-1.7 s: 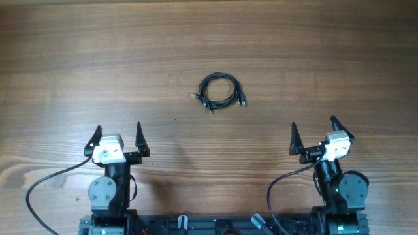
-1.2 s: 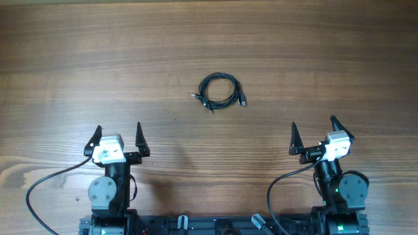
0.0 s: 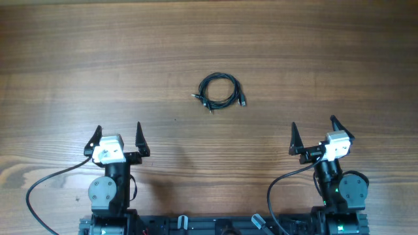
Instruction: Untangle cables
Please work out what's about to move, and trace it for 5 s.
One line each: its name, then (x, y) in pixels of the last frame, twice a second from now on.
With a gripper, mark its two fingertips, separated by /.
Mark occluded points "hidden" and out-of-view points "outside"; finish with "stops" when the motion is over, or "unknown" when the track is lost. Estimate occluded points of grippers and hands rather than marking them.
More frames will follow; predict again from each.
robot's left gripper: (101, 126)/(137, 123) (101, 125)/(137, 123) (99, 123)/(136, 120) (83, 114)/(126, 111) (68, 71)/(117, 70) (77, 50)/(123, 48) (91, 14)/(133, 14) outside outside outside (114, 2)/(152, 4)
robot's right gripper: (294, 123)/(331, 117) (294, 123)/(331, 117) (294, 123)/(331, 117) (294, 123)/(331, 117) (294, 123)/(331, 117) (294, 123)/(331, 117) (294, 123)/(331, 117) (294, 123)/(331, 117) (295, 121)/(332, 115) (321, 117)/(363, 110) (340, 49)/(394, 41)

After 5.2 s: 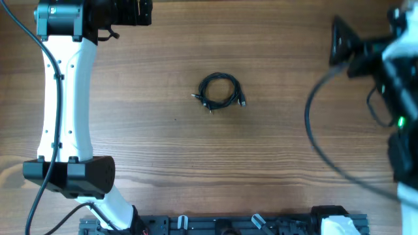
robot's left gripper: (114, 3)/(152, 6) (120, 8)/(157, 11) (122, 5)/(158, 9) (119, 10)/(154, 13) outside (114, 19)/(149, 22) (157, 36)/(190, 41) (169, 65)/(198, 68) (175, 63)/(203, 66) (182, 73)/(206, 76) (184, 73)/(207, 75)
robot's right gripper: (335, 12)/(389, 3) outside outside outside outside outside outside outside outside (324, 0)/outside (310, 9)/(347, 5)

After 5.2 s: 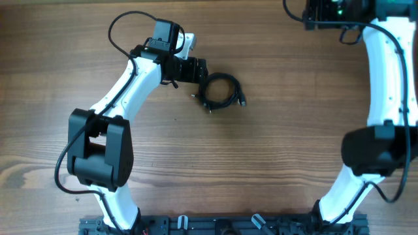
robot's left gripper: (184, 72)/(208, 74) (189, 70)/(213, 74) (189, 71)/(212, 74) (188, 70)/(211, 73) (186, 69)/(211, 72) (185, 69)/(212, 73) (189, 71)/(214, 77) (185, 76)/(210, 82) (200, 85)/(222, 93) (197, 87)/(213, 93) (199, 87)/(209, 90)
robot's right gripper: (303, 17)/(338, 14) (305, 3)/(340, 1) outside outside (305, 22)/(344, 18) (305, 25)/(346, 22) (302, 27)/(342, 25) (301, 37)/(338, 38) stops

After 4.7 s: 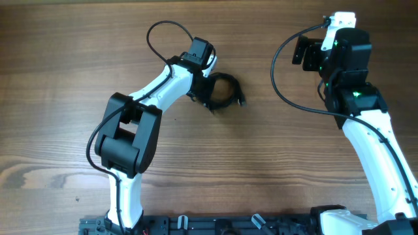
black cable bundle: (220, 93) (220, 93) (220, 93) (220, 81) (216, 74) (212, 74) (214, 81) (210, 79) stops
robot's left gripper: (198, 87)/(209, 91) (199, 87)/(208, 90) (205, 88)/(205, 88) (208, 73)/(208, 73) (208, 61)/(209, 61) (212, 59)/(213, 59) (217, 53)/(219, 53) (205, 46)/(212, 48) (164, 39)/(177, 40) stops
robot's right gripper: (300, 38)/(338, 39) (300, 38)/(338, 39) (300, 38)/(338, 39) (292, 44)/(328, 44) (282, 49)/(315, 50) (254, 65)/(278, 60) (244, 71)/(262, 64) (235, 77)/(255, 73) (227, 83)/(247, 82) (224, 91)/(245, 92) (226, 91)/(244, 95)

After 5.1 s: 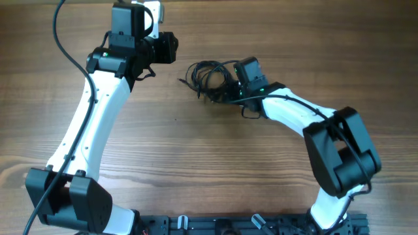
black cable bundle: (210, 79) (209, 79) (209, 79) (204, 81) (207, 75) (228, 63) (230, 67) (232, 68) (236, 74) (236, 74) (222, 70)
robot's left gripper: (162, 42)/(177, 43) (162, 43)/(177, 44) (162, 45)/(177, 45) (162, 45)/(177, 45) (161, 48)/(178, 48) (167, 49)/(187, 50) (187, 57)/(203, 61) (204, 61)/(219, 67) (216, 64)/(229, 72) (233, 78)/(233, 78) (215, 71)/(215, 71)
robot's right gripper: (224, 91)/(242, 95) (218, 89)/(232, 92) (213, 90)/(226, 93) (221, 90)/(222, 90) (223, 64)/(224, 64) (232, 30)/(233, 30) (235, 7)/(236, 7) outside outside outside outside

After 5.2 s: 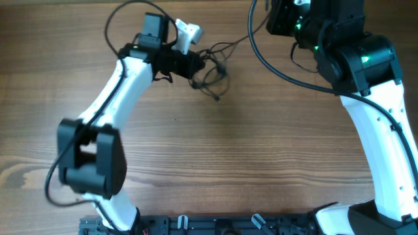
black cable bundle: (214, 67) (208, 61) (210, 70) (208, 71) (206, 71) (206, 71) (206, 71) (206, 71) (209, 63) (214, 57) (218, 55)
robot's left gripper: (204, 63)/(204, 63) (198, 46)/(198, 46) (195, 43)/(195, 43) (192, 35)/(193, 35) (192, 35)/(192, 35) (192, 35)/(192, 35) (192, 36)/(192, 36) (192, 36)/(192, 36) (187, 38)/(187, 38) (185, 37)/(185, 37) (138, 26)/(139, 26)
robot's right gripper: (276, 3)/(276, 3) (265, 25)/(270, 25) (236, 37)/(267, 39) (216, 51)/(240, 50) (202, 58)/(222, 54) (203, 55)/(218, 52) (202, 53)/(215, 50) (201, 54)/(213, 50) (204, 53)/(205, 53) (231, 41)/(231, 41) (269, 39)/(269, 39)

